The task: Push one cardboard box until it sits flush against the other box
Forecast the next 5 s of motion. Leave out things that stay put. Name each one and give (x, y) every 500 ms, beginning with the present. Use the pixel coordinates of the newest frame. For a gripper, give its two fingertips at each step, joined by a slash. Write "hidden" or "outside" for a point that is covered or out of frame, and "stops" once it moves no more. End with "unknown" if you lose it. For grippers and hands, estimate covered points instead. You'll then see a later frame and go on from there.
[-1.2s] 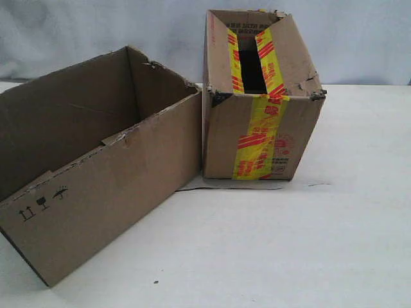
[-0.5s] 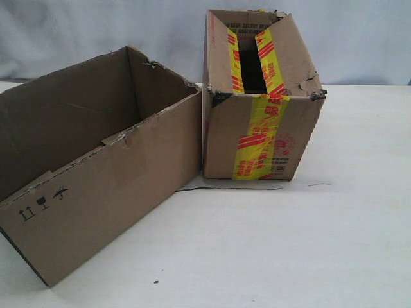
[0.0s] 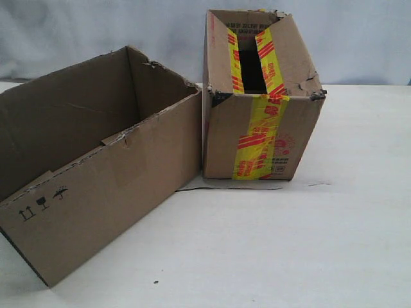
open cardboard box: (91, 157) (98, 155) (110, 149) (115, 146) (119, 144) (130, 132) (133, 118) (132, 109) (135, 104) stops
cardboard box with yellow tape: (258, 97) (260, 97) (266, 96) stops
robot's left gripper: outside outside (19, 198)/(19, 198) (53, 212)/(53, 212) (72, 214)/(72, 214) (127, 189)/(127, 189) (138, 155)/(138, 155) (142, 146)/(142, 146) (148, 134)/(148, 134) (33, 133)/(33, 133) outside

